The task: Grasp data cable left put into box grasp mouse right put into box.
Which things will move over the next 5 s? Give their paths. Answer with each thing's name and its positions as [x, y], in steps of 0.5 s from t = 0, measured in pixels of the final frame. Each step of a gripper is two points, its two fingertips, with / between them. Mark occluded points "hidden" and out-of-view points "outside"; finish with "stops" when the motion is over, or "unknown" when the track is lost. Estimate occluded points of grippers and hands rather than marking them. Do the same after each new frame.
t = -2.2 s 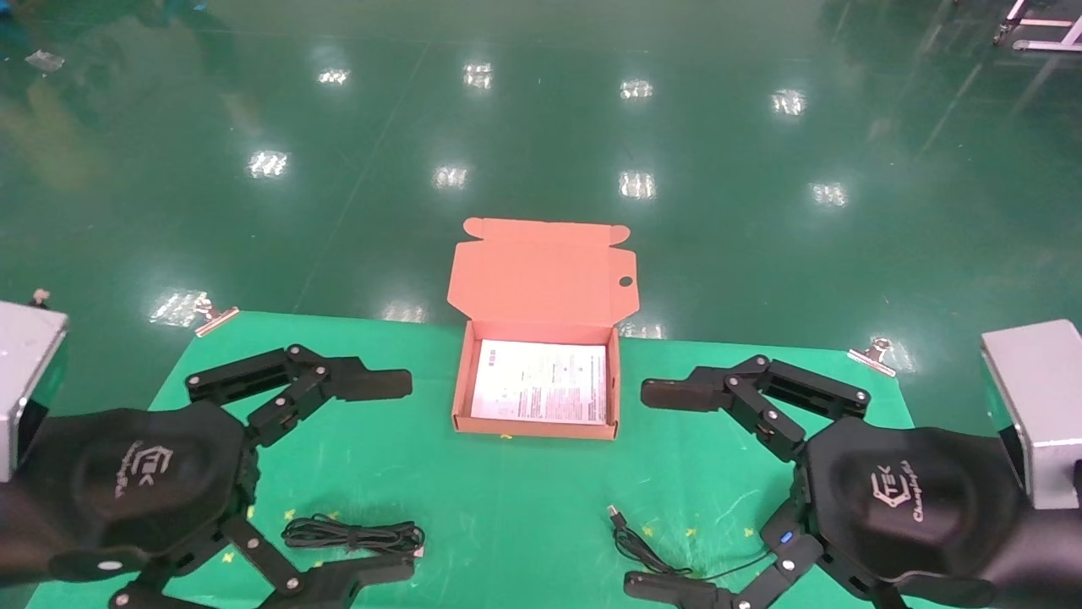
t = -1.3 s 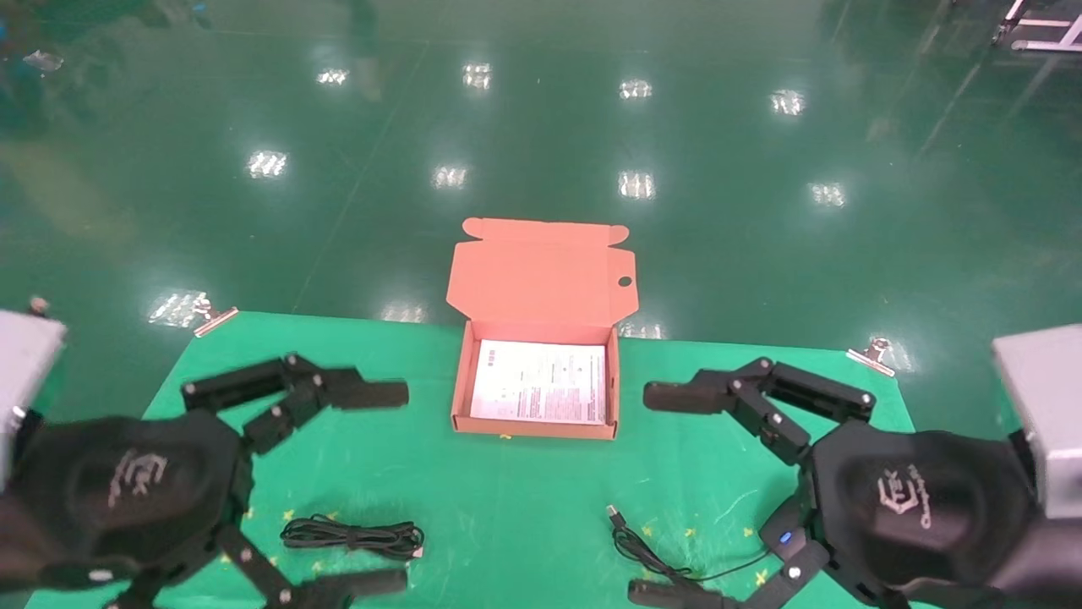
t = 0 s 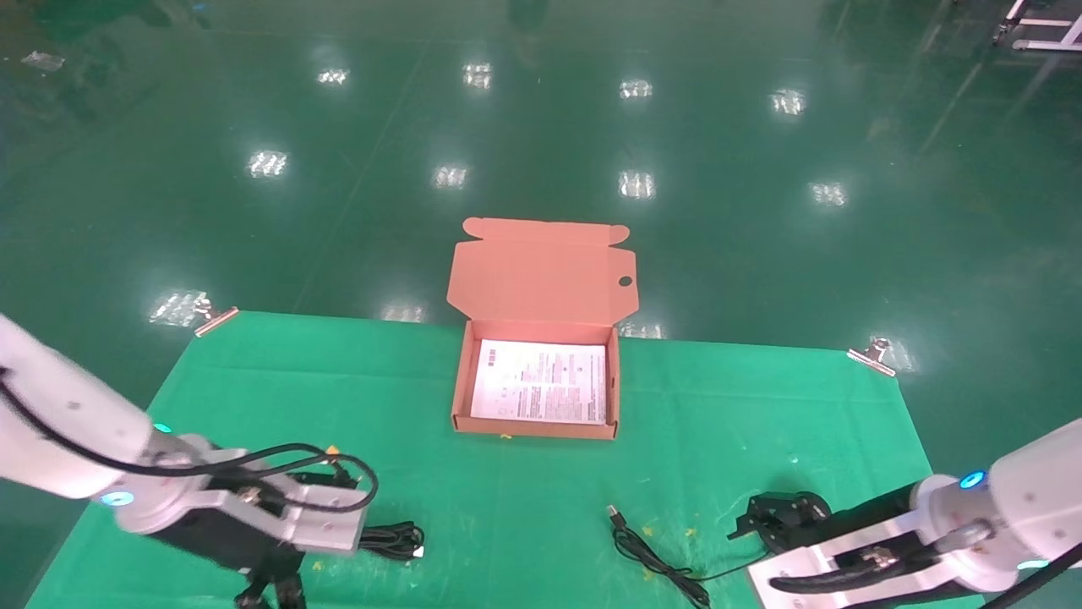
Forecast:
coiled black data cable: [353, 536] [353, 536] [353, 536] [353, 536] [353, 536] [355, 537] [358, 530] [358, 486] [369, 343] [391, 205] [369, 169]
black wired mouse: [796, 526] hidden hidden hidden hidden hidden hidden [800, 515] [714, 385] [595, 257] [579, 284]
robot's left gripper: outside/[358, 545] [344, 592]/[355, 520] [348, 581]/[351, 515] [346, 581]/[348, 516] [349, 575]/[350, 521] [352, 564]/[353, 535] [353, 555]/[354, 544] [351, 508]/[352, 501] [357, 369]/[357, 363] [377, 212]/[377, 205] [354, 179]/[354, 172]
robot's right gripper: outside/[738, 553] outside/[708, 534] [679, 604]/[671, 532] outside/[662, 542] [668, 607]/[662, 547] [664, 593]/[660, 559] [661, 582]/[660, 570] [676, 517]/[676, 511] [687, 326]/[689, 320] [600, 159]/[602, 152] [569, 153]/[571, 146]

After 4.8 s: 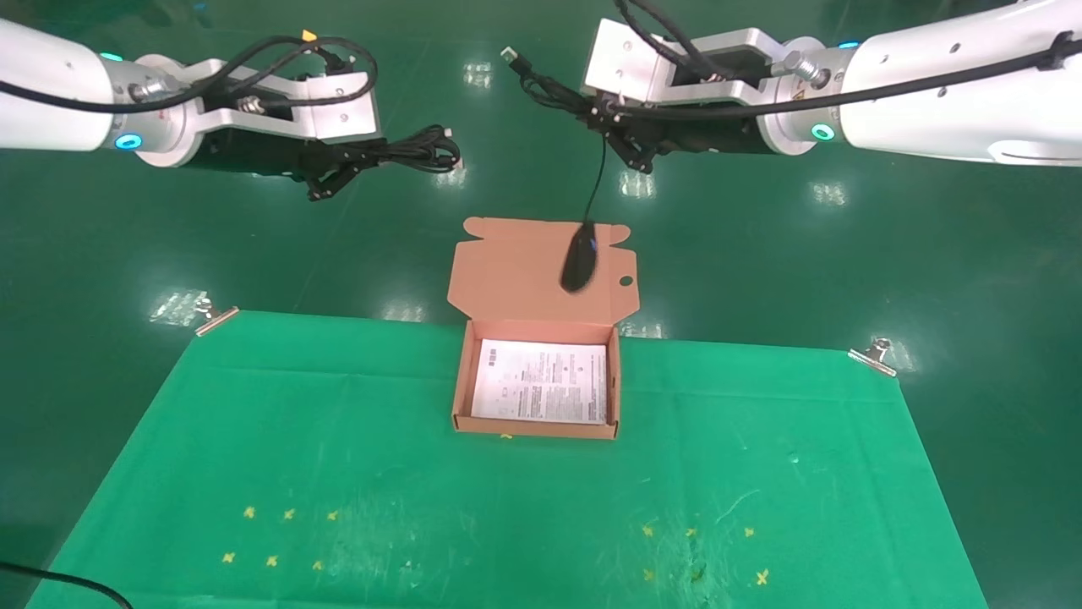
coiled black data cable: [392, 152] [334, 193] [273, 218] [248, 223] [250, 223] [250, 223] [259, 225] [321, 244] [447, 293] [510, 337] [545, 369]
black wired mouse: [580, 259] [577, 322] [525, 357] [509, 387] [520, 398] stops
robot's left gripper: [371, 172]/[370, 165] [310, 208]/[309, 201] [236, 234]/[235, 228] [222, 237]/[220, 231] [222, 238]/[220, 231] [221, 238]/[220, 231] [228, 239]/[226, 233] [335, 262]/[334, 256] [468, 313]/[468, 308] [524, 360]/[524, 355] [532, 367]/[532, 361]
robot's right gripper: [577, 134]/[579, 127] [549, 210]/[551, 203] [498, 279]/[499, 273] [517, 326]/[519, 321] [539, 358]/[540, 353] [531, 381]/[531, 376] [532, 385]/[533, 375] [569, 359]/[574, 326] [679, 329]/[695, 273] [751, 325]/[776, 258] [775, 324]/[803, 253]

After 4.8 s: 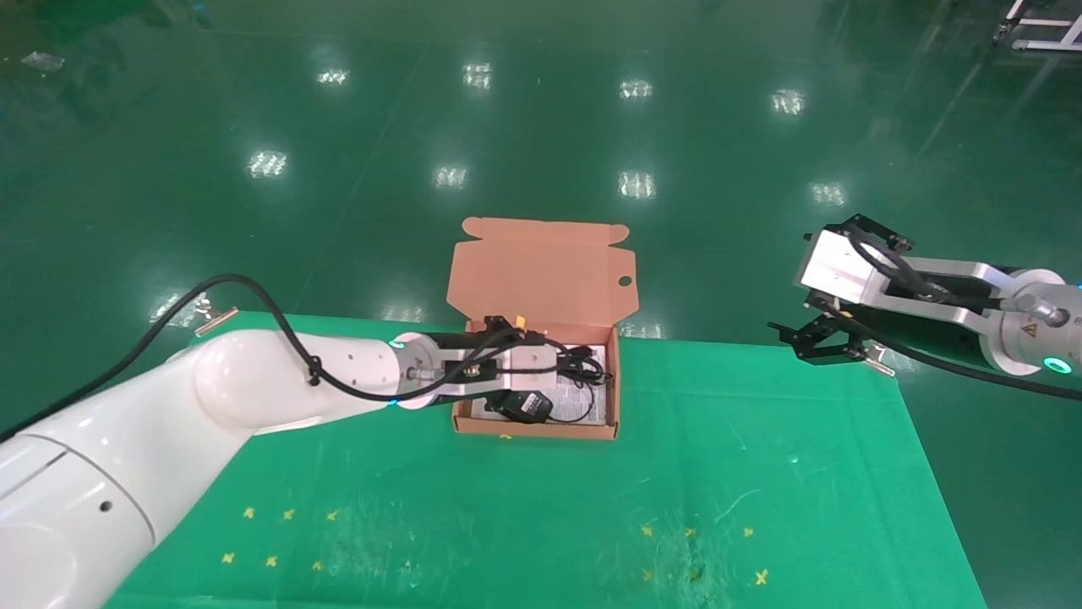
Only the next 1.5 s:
coiled black data cable: [548, 364] [541, 377] stops
robot's left gripper: [532, 366]/[532, 361] [529, 364]/[530, 353] [501, 258]/[497, 225] [495, 278]/[477, 220]
robot's right gripper: [772, 324]/[799, 254] [773, 320]/[801, 249] [800, 260]/[827, 181] [778, 309]/[800, 231]

